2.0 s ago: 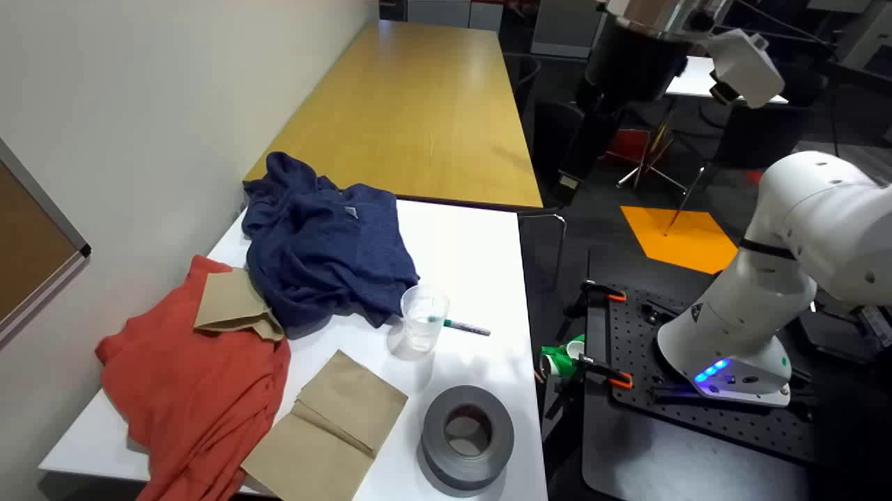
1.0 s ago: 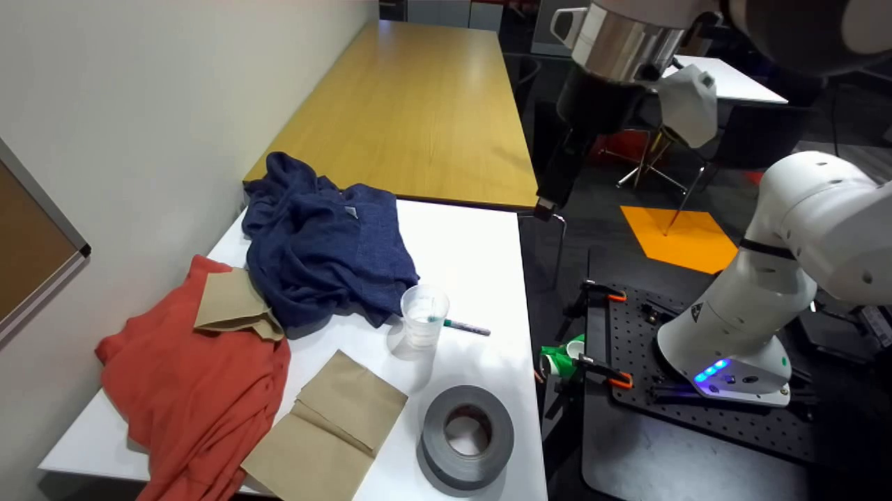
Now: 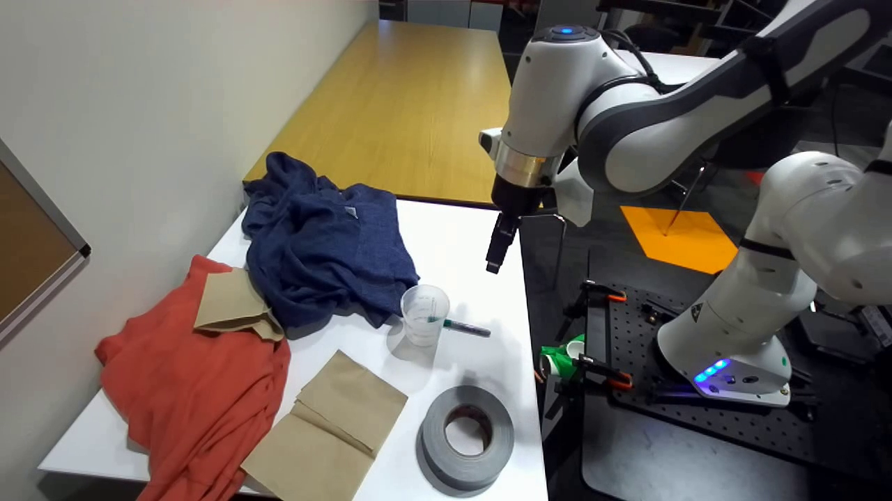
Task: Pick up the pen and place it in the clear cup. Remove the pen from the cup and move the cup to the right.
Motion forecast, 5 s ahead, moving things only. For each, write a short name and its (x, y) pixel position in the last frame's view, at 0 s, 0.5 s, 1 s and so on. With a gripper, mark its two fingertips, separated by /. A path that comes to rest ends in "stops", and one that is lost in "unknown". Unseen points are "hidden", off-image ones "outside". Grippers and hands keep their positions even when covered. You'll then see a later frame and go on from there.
green-capped marker pen: (459, 326) (459, 326) (459, 326) (459, 326) (459, 326) (459, 326) (459, 326) (457, 321) (459, 307) (458, 289) (449, 276)
gripper: (503, 238)/(492, 269) (506, 246)/(494, 277) (494, 258)/(484, 290) (474, 283)/(467, 316) (462, 295)/(456, 328) (459, 300)/(452, 332) (457, 310)/(452, 330) (453, 316)/(451, 321) (449, 304)/(448, 309) (461, 276)/(459, 281) (452, 257)/(450, 262)

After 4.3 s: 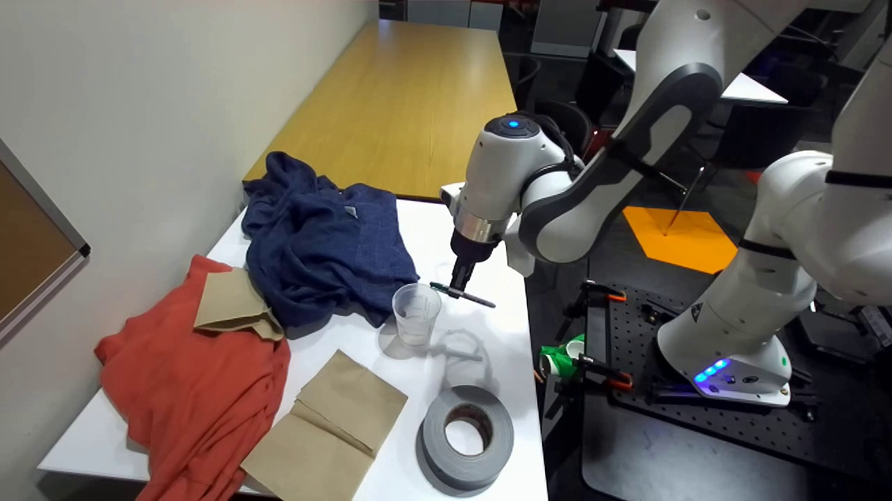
green-capped marker pen: (463, 295) (453, 282) (444, 269) (434, 256) (421, 244) (418, 262) (415, 263) (412, 255) (408, 258) (404, 267) hidden
gripper: (455, 290)/(454, 295) (458, 263)/(457, 268) (442, 253)/(440, 259) (424, 249)/(422, 254) (413, 226)/(408, 231) (412, 261)/(407, 267) (409, 254)/(404, 259) (411, 246)/(405, 250) (407, 246)/(401, 250) (403, 254)/(397, 257) (403, 272)/(396, 276)

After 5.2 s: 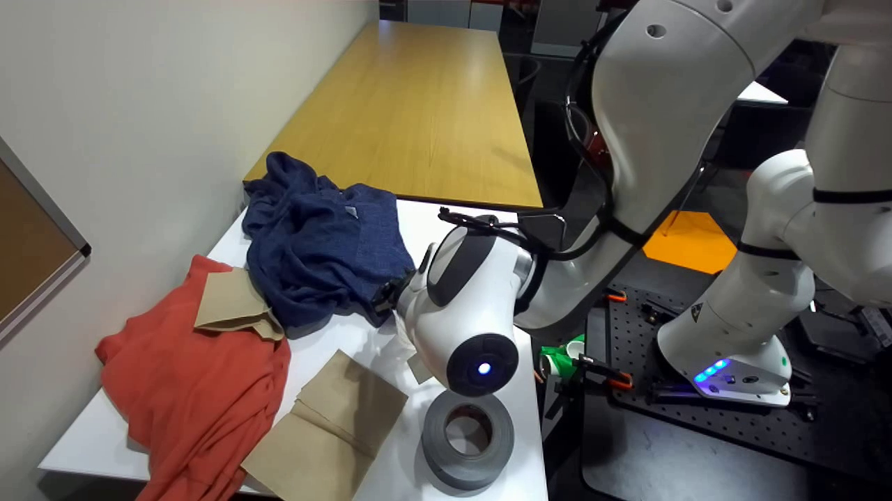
gripper: (406, 275)/(393, 282) (419, 272)/(381, 292) (430, 272)/(384, 292) (430, 276)/(386, 294) (422, 289)/(400, 299) (434, 295)/(411, 304) (434, 295)/(413, 304) (431, 298)/(411, 306) (433, 297)/(413, 304) (426, 302)/(420, 304) (423, 303)/(417, 305)

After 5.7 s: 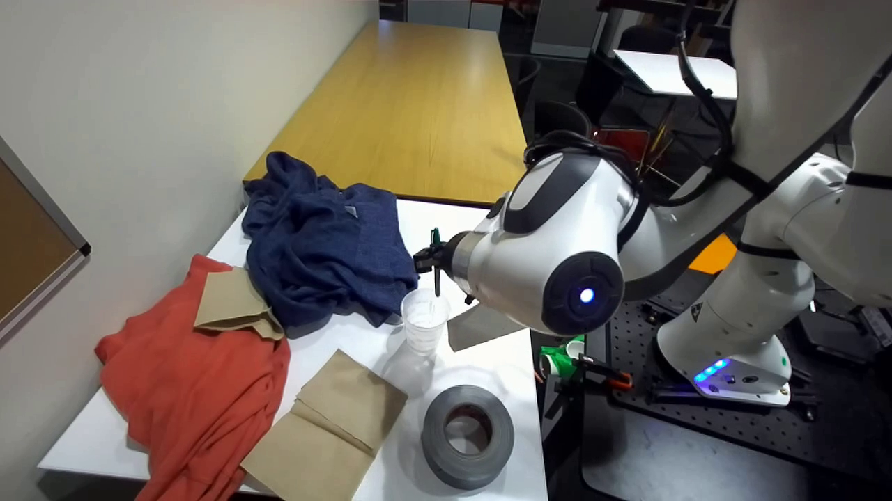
green-capped marker pen: (436, 262) (445, 242) (452, 239) (456, 265) (462, 289) (466, 296) stops
gripper: (440, 251)/(434, 252) (453, 218)/(446, 219) (454, 221)/(448, 222) (458, 251)/(453, 253) (462, 267)/(449, 271) (463, 257)/(429, 268) (458, 252)/(419, 264) (471, 268)/(433, 284) (475, 275)/(437, 292) (474, 278)/(437, 295) (470, 284)/(433, 301)

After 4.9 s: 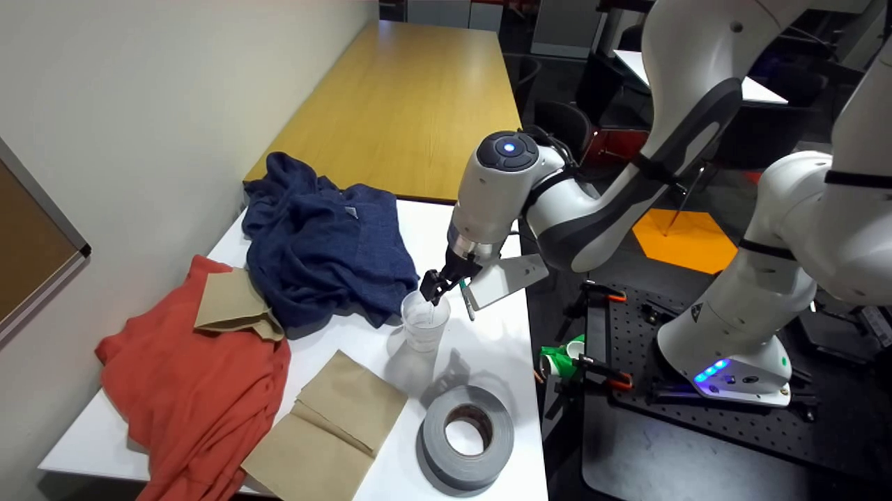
clear plastic cup: (425, 320) (425, 320) (421, 300) (417, 279) (421, 246) (431, 205) (449, 188) (451, 196) (450, 206) (447, 215) (443, 220)
gripper: (471, 283)/(434, 301) (456, 293)/(429, 308) (441, 303)/(435, 306) (434, 282)/(432, 283) (436, 236)/(433, 237) (449, 205)/(447, 205) (468, 189)/(466, 188) (473, 194)/(471, 193) (469, 207)/(467, 206) (465, 218)/(463, 217) (466, 220)/(455, 215)

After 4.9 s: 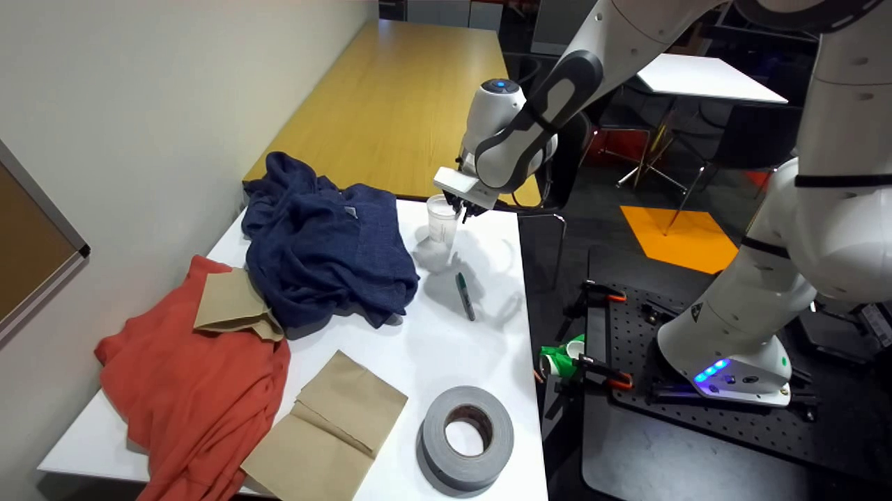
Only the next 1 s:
gripper: (464, 220)/(458, 217) (473, 212)/(449, 202) (482, 197)/(447, 185)

